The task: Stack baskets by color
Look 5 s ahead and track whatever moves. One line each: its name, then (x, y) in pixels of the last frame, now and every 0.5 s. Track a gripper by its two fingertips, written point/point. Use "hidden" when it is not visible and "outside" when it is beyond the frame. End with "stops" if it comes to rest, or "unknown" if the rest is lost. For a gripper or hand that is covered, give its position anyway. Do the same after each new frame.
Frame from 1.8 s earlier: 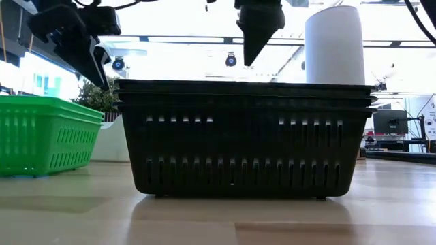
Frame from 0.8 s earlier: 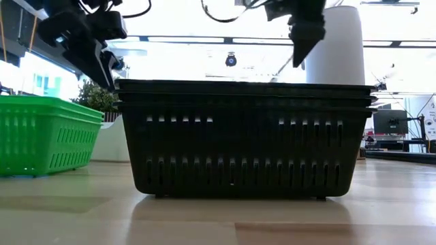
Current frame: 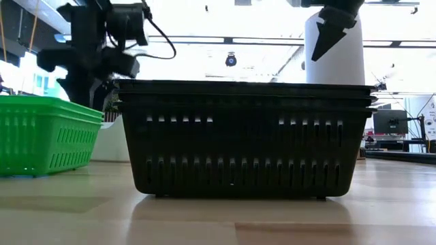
white plastic bin: (126, 140) (126, 140) (126, 139) (156, 102) (186, 65) (207, 50) (219, 53) (220, 68) (221, 88) hidden hidden
robot's left gripper: (97, 126)/(88, 124) (93, 145)/(86, 147) (94, 150)/(94, 150) (136, 123)/(136, 123) (188, 74)/(188, 74) (222, 37)/(222, 37) (227, 58)/(227, 58) (227, 68)/(227, 68) (231, 86)/(231, 86) (227, 104)/(227, 104) (221, 113)/(221, 113)
robot's right gripper: (312, 61)/(314, 59) (310, 60)/(311, 58) (308, 58)/(309, 56) (300, 54)/(302, 53) (298, 52)/(301, 50) (301, 50)/(307, 46) (304, 57)/(311, 53) (304, 59)/(310, 56) (304, 60)/(310, 57) stops

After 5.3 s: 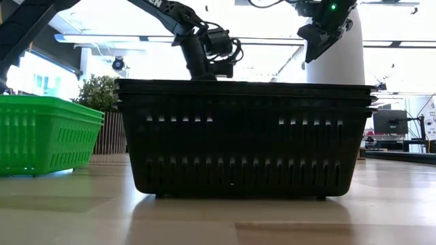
stack of green baskets: (33, 135) (33, 135) (33, 135) (33, 135) (33, 135) (33, 135) (33, 135) (33, 135) (33, 135) (34, 135) (44, 136)
robot's left gripper: (214, 115)/(214, 115) (205, 118)/(205, 118) (206, 117)/(206, 118) (207, 109)/(206, 110) (202, 78)/(201, 78) (179, 45)/(178, 41) (139, 44)/(136, 37) (74, 50)/(61, 39) outside outside outside
robot's right gripper: (306, 62)/(312, 59) (306, 62)/(312, 59) (306, 63)/(311, 61) (304, 65)/(310, 63) (296, 62)/(299, 64) (289, 29)/(288, 37) (275, 22)/(272, 31) (264, 36)/(263, 43) (256, 38)/(258, 45) stops

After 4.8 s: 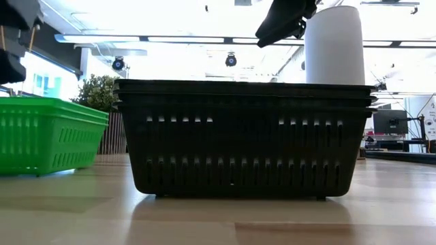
stack of green baskets: (37, 135) (54, 137) (76, 138) (89, 139) (95, 140) stops
stack of black baskets: (244, 138) (244, 138) (244, 138) (244, 138) (244, 138) (244, 138) (243, 138) (239, 139) (235, 139) (217, 140) (193, 141)
robot's left gripper: outside (16, 147)/outside (71, 146)/(62, 147) (81, 145)/(75, 148) (76, 144)/(70, 148) (77, 124)/(69, 125) (69, 114)/(59, 113) (69, 114)/(59, 113) (78, 115)/(73, 114) stops
robot's right gripper: (256, 37)/(258, 45) (256, 38)/(258, 45) (256, 38)/(258, 45) (257, 37)/(258, 45) (267, 24)/(266, 36) outside outside outside (330, 7)/(286, 65) (232, 102)/(224, 122) (187, 111)/(192, 123)

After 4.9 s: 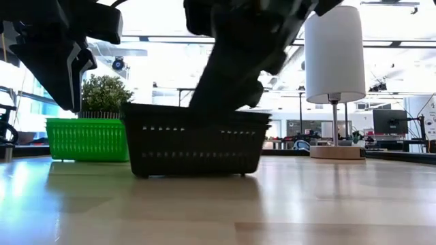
stack of black baskets: (195, 141) (188, 142) (181, 143) (181, 143) (181, 143) (182, 143) stops
robot's left gripper: (79, 115)/(73, 114) (79, 115)/(72, 114) (79, 115)/(72, 114) (79, 115)/(71, 114) (80, 115)/(72, 114) (77, 117)/(69, 115) (76, 117)/(66, 115) (101, 106)/(89, 102) (128, 98)/(113, 89) (121, 76)/(109, 66) (104, 64)/(90, 54)
robot's right gripper: (194, 110)/(197, 123) (173, 113)/(181, 122) (167, 111)/(175, 118) (168, 110)/(175, 115) (148, 88)/(154, 95) (152, 125)/(159, 128) (157, 128)/(165, 130) (185, 92)/(189, 94) (231, 62)/(233, 63) (280, 36)/(280, 43) (315, 33)/(311, 41)

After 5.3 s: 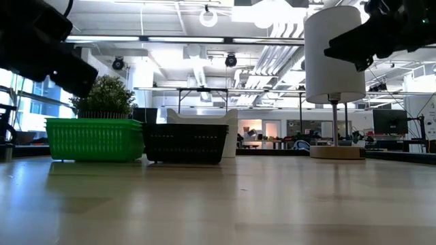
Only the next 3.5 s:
robot's left gripper: (97, 72)/(83, 64) (94, 71)/(79, 63) (113, 75)/(105, 69) stops
robot's right gripper: (327, 43)/(323, 51) (345, 48)/(339, 56) (340, 58)/(336, 65) stops

